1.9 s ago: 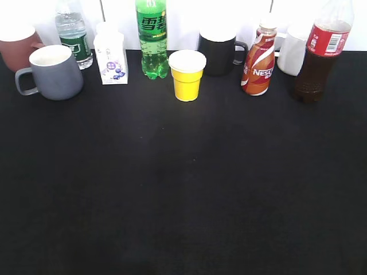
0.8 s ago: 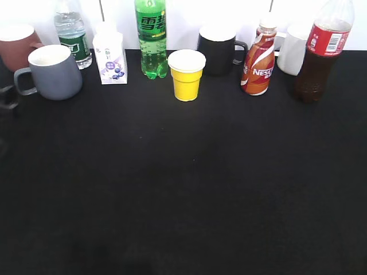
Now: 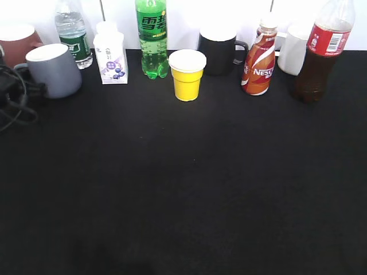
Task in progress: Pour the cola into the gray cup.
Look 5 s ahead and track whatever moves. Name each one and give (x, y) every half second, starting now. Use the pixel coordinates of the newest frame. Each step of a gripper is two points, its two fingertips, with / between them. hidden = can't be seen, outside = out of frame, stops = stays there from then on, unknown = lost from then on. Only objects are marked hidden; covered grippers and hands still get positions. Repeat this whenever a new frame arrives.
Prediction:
gray mug: (51, 71) (33, 55) (53, 82) (53, 82) (55, 84) (78, 107) (94, 135) stops
cola bottle with red label: (324, 48) (324, 48) (324, 48) (324, 48) (322, 44) (261, 10) (169, 52) (171, 58) stops
robot's left gripper: (26, 73)/(29, 73) outside (23, 65)/(26, 66) (23, 65)/(26, 66) (23, 65)/(26, 66) (58, 80)/(60, 82) (80, 103)/(82, 105) (77, 103)/(79, 104) (80, 98)/(82, 100) stops
robot's right gripper: outside outside (336, 84)/outside (299, 68)/(330, 69) (303, 70)/(324, 70) (235, 23)/(257, 11) (190, 65)/(200, 38) (200, 55)/(205, 28) (204, 45)/(208, 18) (205, 42)/(207, 15) (205, 40)/(208, 13)

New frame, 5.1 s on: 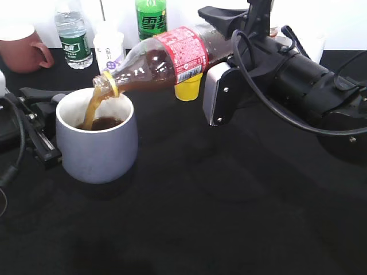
gray mug: (95, 135) (89, 115) (46, 92) (46, 79) (50, 76) stops
cola bottle with red label: (171, 57) (204, 26) (275, 27) (307, 30) (351, 46) (330, 43) (325, 47) stops
robot's left gripper: (80, 99)/(82, 101) (74, 83)/(76, 85) outside (20, 69)/(25, 69) outside outside outside outside outside stops
robot's right gripper: (205, 39)/(208, 12) (201, 39)/(213, 11) (232, 47)/(255, 41) (273, 37)/(298, 35) (321, 34)/(347, 35) (308, 58)/(326, 57) (312, 70)/(341, 68) outside outside stops

